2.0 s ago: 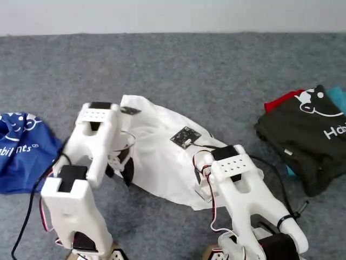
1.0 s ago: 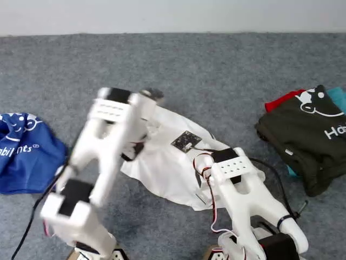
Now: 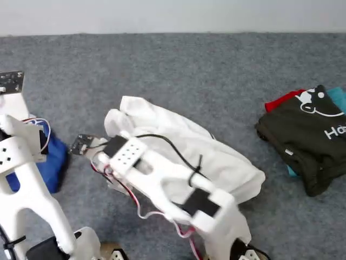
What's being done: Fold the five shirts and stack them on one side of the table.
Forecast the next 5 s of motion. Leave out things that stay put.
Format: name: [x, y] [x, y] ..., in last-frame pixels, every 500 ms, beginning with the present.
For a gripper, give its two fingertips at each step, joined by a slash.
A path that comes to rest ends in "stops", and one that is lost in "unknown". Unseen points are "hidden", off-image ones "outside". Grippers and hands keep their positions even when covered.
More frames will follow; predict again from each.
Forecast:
white printed T-shirt: [181, 156] [181, 156] [181, 155] [181, 152] [182, 151] [184, 154] [186, 157] [187, 158] [187, 158] [194, 155] [208, 147]
left gripper: [26, 158]/[37, 158] [28, 160]/[39, 160] [28, 160]/[39, 160] [28, 160]/[39, 160] [47, 165]/[59, 167] [78, 173]/[91, 178] [109, 181]/[124, 189] [123, 185]/[138, 195] [131, 188]/[140, 195] [138, 170]/[142, 173] [127, 123]/[133, 126]
right gripper: [116, 181]/[124, 167] [112, 177]/[122, 161] [122, 166]/[127, 158] [130, 135]/[134, 130] [147, 122]/[152, 118] [169, 130]/[174, 127] [192, 139]/[197, 136] [201, 142]/[207, 139] [201, 142]/[207, 139] [227, 138]/[233, 136] [284, 128]/[293, 127]

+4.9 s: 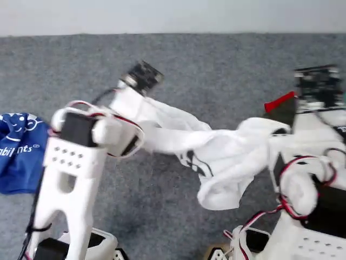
white printed T-shirt: [208, 147] [208, 144] [211, 163] [214, 171] [209, 155] [198, 143] [199, 139] [200, 136] [198, 140] [195, 148] [194, 153]
left gripper: [138, 128]/[143, 132] [85, 102]/[92, 105] [68, 100]/[75, 104] [65, 103]/[71, 107] [71, 99]/[77, 101] [82, 91]/[88, 91] [84, 96]/[97, 96] [86, 102]/[106, 102] [101, 111]/[121, 113] [109, 111]/[128, 113] [119, 103]/[139, 106]
right gripper: [278, 130]/[286, 129] [310, 118]/[321, 119] [333, 138]/[338, 139] [345, 135]/[345, 136] [319, 83]/[321, 83] [262, 38]/[269, 36] [248, 44]/[255, 42] [234, 51]/[240, 49] [218, 103]/[228, 100] [222, 160]/[237, 155] [230, 192]/[245, 184]

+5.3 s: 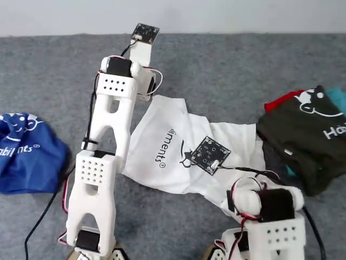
white printed T-shirt: [194, 154] [194, 154] [194, 155] [195, 160] [194, 164] [192, 164] stops
left gripper: [129, 99]/[149, 101] [150, 107]/[168, 113] [154, 125]/[159, 127] [139, 145]/[148, 149] [125, 132]/[142, 136] [134, 116]/[152, 120] [142, 119]/[148, 121] [139, 107]/[145, 109] [137, 96]/[143, 97] [129, 104]/[135, 105] [120, 117]/[126, 119]
right gripper: [229, 203]/[244, 194] [228, 201]/[243, 193] [229, 206]/[240, 199] [230, 206]/[241, 199] [234, 200]/[247, 193] [237, 198]/[250, 191] [237, 198]/[250, 191] [237, 198]/[250, 191] [238, 198]/[251, 191] [235, 202]/[248, 195] [231, 208]/[245, 200]

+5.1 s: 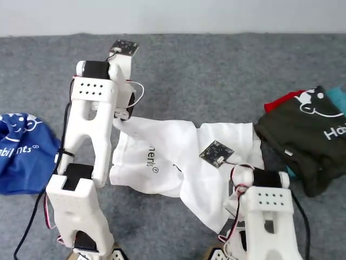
left gripper: [118, 120]/[124, 121] [119, 130]/[125, 132] [119, 130]/[125, 132] [119, 131]/[125, 132] [119, 131]/[125, 133] [119, 135]/[125, 136] stops
right gripper: [230, 209]/[244, 201] [218, 211]/[236, 206] [208, 208]/[221, 203] [204, 191]/[213, 187] [214, 167]/[221, 163] [219, 156]/[230, 151] [214, 171]/[229, 164] [212, 181]/[225, 175] [212, 181]/[222, 177] [217, 180]/[228, 175] [223, 178]/[235, 173]

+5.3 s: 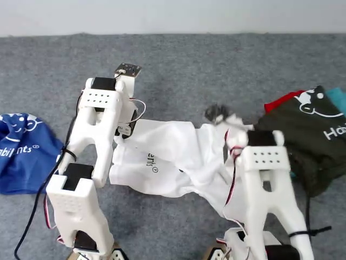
white printed T-shirt: [191, 161] [191, 161] [191, 161] [191, 161] [191, 161] [191, 161] [191, 161] [192, 161] [194, 159] [198, 155] [203, 160]
left gripper: [119, 137]/[125, 139] [120, 140]/[126, 143] [122, 141]/[128, 144] [125, 142]/[131, 144] [126, 142]/[132, 145] [126, 142]/[132, 145] [126, 142]/[132, 145] [124, 140]/[130, 143] [105, 129]/[111, 131] [63, 111]/[70, 112] [29, 100]/[38, 100]
right gripper: [225, 178]/[239, 172] [220, 181]/[231, 176] [220, 168]/[227, 165] [221, 163]/[233, 158] [218, 173]/[230, 168] [216, 173]/[224, 170] [217, 168]/[222, 166] [226, 151]/[231, 148] [251, 129]/[258, 126] [293, 108]/[303, 108] [332, 114]/[344, 116]

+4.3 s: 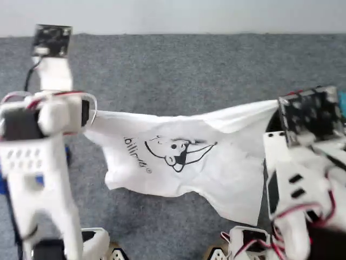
white printed T-shirt: [196, 154] [203, 157] [194, 172] [198, 138] [197, 116] [197, 140] [184, 133] [161, 135] [161, 138] [161, 141] [162, 141]
left gripper: [75, 115]/[81, 116] [39, 102]/[47, 103] [15, 101]/[24, 101] [22, 65]/[30, 64] [33, 50]/[42, 50] [23, 53]/[31, 53] [68, 73]/[75, 73] [70, 69]/[78, 69] [71, 70]/[79, 70] [77, 90]/[84, 90] [77, 89]/[84, 89]
right gripper: [279, 108]/[287, 107] [322, 109]/[334, 110] [343, 141]/[345, 144] [345, 97]/[345, 100] [345, 81]/[345, 84] [345, 103]/[345, 106] [312, 40]/[320, 38] [268, 6]/[292, 4] [230, 41]/[251, 34] [179, 100]/[196, 93] [191, 96]/[199, 93]

